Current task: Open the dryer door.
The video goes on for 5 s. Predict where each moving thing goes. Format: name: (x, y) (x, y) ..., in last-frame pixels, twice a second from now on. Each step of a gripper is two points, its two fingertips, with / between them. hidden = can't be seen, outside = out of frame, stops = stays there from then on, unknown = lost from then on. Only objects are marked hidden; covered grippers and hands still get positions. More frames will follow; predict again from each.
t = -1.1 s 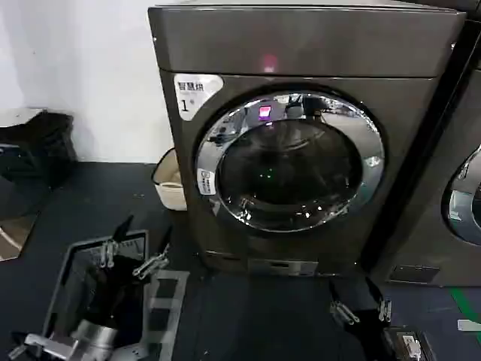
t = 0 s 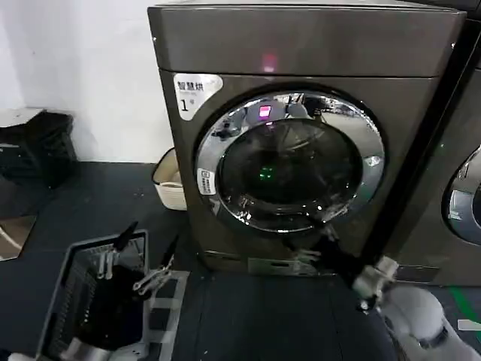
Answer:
round chrome and glass dryer door: (289, 162) (289, 162) (289, 162) (289, 162) (289, 168) (289, 180) (295, 197) (307, 214) (322, 229) (380, 243) (429, 250)
robot's left gripper: (139, 228)/(176, 240) (138, 234)/(175, 246) (140, 237)/(176, 249) (140, 236)/(176, 247) (133, 234)/(167, 244) (123, 209)/(150, 219) (138, 193)/(159, 204) (199, 213)/(216, 229) (260, 222)/(276, 243) (301, 238)/(317, 266) (347, 252)/(364, 285)
robot's right gripper: (264, 231)/(283, 210) (230, 217)/(246, 197) (209, 204)/(225, 183) (199, 204)/(214, 183) (193, 223)/(206, 199) (205, 257)/(212, 226) (229, 301)/(230, 262) (281, 339)/(275, 294) (373, 277)/(379, 248) outside outside

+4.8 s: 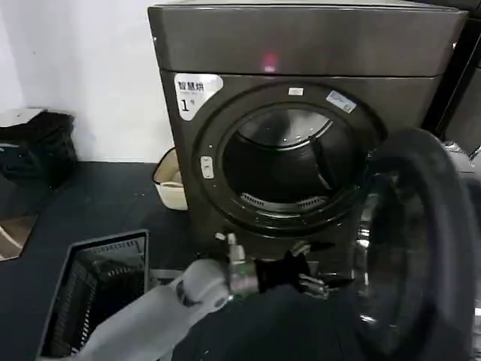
round chrome and glass dryer door: (416, 250) (449, 248) (454, 242) (458, 235) (462, 229) stops
robot's left gripper: (328, 247)/(344, 278) (371, 248)/(390, 282) (406, 239)/(427, 274) (420, 236)/(441, 270) (417, 220)/(438, 250) (433, 215)/(459, 248) (351, 208)/(372, 239) (260, 212)/(276, 241) (183, 263)/(196, 290) (100, 297)/(106, 326) (63, 308)/(68, 337)

